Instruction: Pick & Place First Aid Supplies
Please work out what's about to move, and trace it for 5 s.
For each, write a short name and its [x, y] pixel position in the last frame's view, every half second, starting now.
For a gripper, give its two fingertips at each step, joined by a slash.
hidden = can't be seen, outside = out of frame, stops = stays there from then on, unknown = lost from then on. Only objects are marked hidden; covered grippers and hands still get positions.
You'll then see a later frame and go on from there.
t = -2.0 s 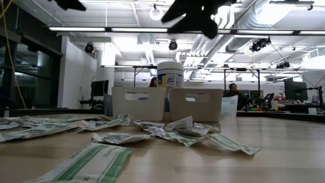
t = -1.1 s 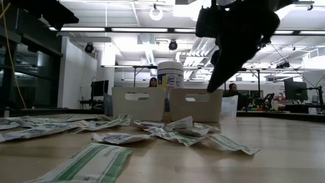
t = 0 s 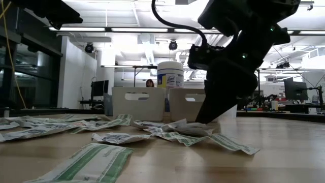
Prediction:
small white packet: [197, 128] [194, 102] [191, 76] [189, 50] [213, 52] [212, 68] [211, 85] hidden hidden hidden hidden
robot's right gripper: [208, 141]/[207, 136] [212, 142]/[212, 139] [207, 119]/[207, 120] [196, 49]/[196, 49] [218, 49]/[218, 49] [225, 67]/[225, 67] [217, 86]/[217, 86] [204, 94]/[204, 94] [202, 96]/[204, 97] [199, 95]/[204, 98] [198, 83]/[204, 86]

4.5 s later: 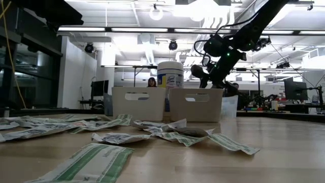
robot's left gripper: [83, 22]/[82, 16] [83, 22]/[81, 16] [82, 20]/[80, 15] [78, 16]/[74, 9] [75, 12]/[69, 5] [74, 11]/[68, 4] [74, 12]/[67, 4] [74, 12]/[67, 4] [73, 13]/[67, 6] stops
robot's right gripper: [199, 95]/[204, 98] [198, 83]/[204, 86] [194, 58]/[199, 62] [189, 34]/[192, 42] [192, 29]/[198, 41] [165, 17]/[168, 35] [177, 75]/[173, 78] [187, 112]/[182, 109] [185, 122]/[179, 116] [186, 129]/[180, 122] [183, 126]/[181, 125]

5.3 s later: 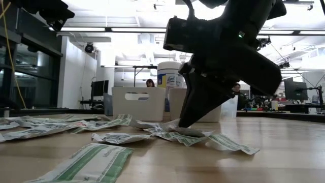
white bandage packet: [172, 126] [160, 84] [175, 73] [197, 70] [214, 69] [218, 75] [213, 84] [208, 90] hidden hidden hidden
robot's left gripper: [73, 14]/[67, 7] [73, 14]/[67, 7] [73, 14]/[67, 7] [74, 15]/[69, 9] [76, 16]/[71, 9] [79, 19]/[75, 14] [81, 21]/[78, 16] [82, 24]/[81, 19] stops
robot's right gripper: [183, 126]/[183, 126] [162, 77]/[162, 77] [185, 47]/[185, 47] [204, 57]/[204, 57] [208, 60]/[208, 59] [215, 67]/[215, 67] [216, 82]/[216, 82] [206, 91]/[206, 91] [202, 98]/[202, 98] [201, 96]/[200, 92] [206, 71]/[211, 72]

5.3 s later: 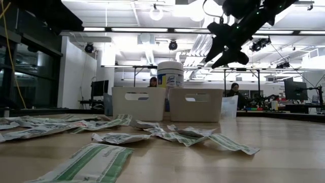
green-striped bandage packet: [233, 144] [233, 144] [233, 144] [233, 144] [233, 144] [236, 147] [239, 150] [238, 143] [223, 100] [211, 66] [211, 76]
green-striped bandage packet: [181, 138] [181, 138] [181, 138] [181, 138] [181, 138] [194, 136] [207, 133] [216, 125] [211, 92] [207, 67] [209, 77]
robot's left gripper: [84, 28]/[82, 23] [82, 31]/[78, 26] [80, 30]/[75, 24] [77, 27]/[70, 21] [73, 32]/[66, 27] [73, 32]/[67, 27] stops
robot's right gripper: [206, 63]/[212, 68] [207, 48]/[212, 58] [238, 31]/[225, 47] [231, 84]/[199, 84] [265, 133]/[220, 124] [273, 162]/[223, 151] [275, 177]/[248, 169] [270, 157]/[269, 157] [228, 74]/[228, 74] [209, 65]/[209, 65] [204, 74]/[204, 74]

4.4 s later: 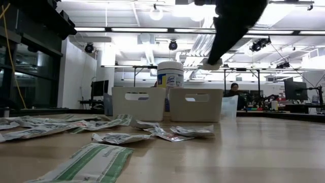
green-striped bandage packet: [211, 65] [211, 74] [211, 83] hidden hidden hidden hidden hidden hidden hidden hidden
green-striped bandage packet: [207, 66] [208, 75] [210, 84] hidden hidden hidden hidden hidden hidden hidden hidden
robot's left gripper: [75, 31]/[68, 26] [75, 31]/[68, 26] [78, 34]/[73, 29] [81, 36]/[77, 32] [81, 36]/[77, 32] [81, 36]/[78, 31] [82, 35]/[78, 30] [81, 34]/[78, 29] [78, 31]/[72, 26] [66, 27]/[57, 19] [65, 28]/[55, 20]
robot's right gripper: [212, 64]/[212, 64] [203, 72]/[203, 72] [210, 81]/[210, 81] [207, 84]/[207, 84] [208, 87]/[208, 87] [199, 91]/[199, 91] [202, 92]/[200, 91] [204, 82]/[204, 82] [205, 64]/[206, 67] [198, 44]/[198, 50] [197, 38]/[194, 46]

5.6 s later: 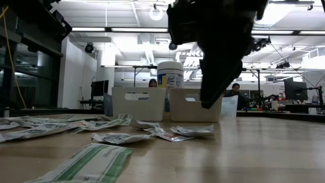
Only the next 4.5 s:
square white wipe packet: [192, 132] [192, 132] [188, 132] [184, 132] [182, 132] [179, 129] [168, 100] [153, 60] [149, 38] [150, 34]
robot's left gripper: [63, 30]/[54, 22] [62, 31]/[53, 24] [62, 31]/[52, 24] [62, 31]/[52, 24] [63, 32]/[54, 25] [63, 32]/[54, 25] [67, 30]/[59, 23] [95, 27]/[91, 21] [128, 31]/[127, 25] [143, 29]/[142, 23]
robot's right gripper: [207, 100]/[207, 106] [202, 104]/[215, 110] [196, 123]/[214, 133] [190, 127]/[207, 141] [193, 131]/[206, 141] [202, 139]/[203, 139] [182, 89]/[182, 89] [165, 61]/[165, 61] [162, 38]/[162, 38] [162, 34]/[162, 34]

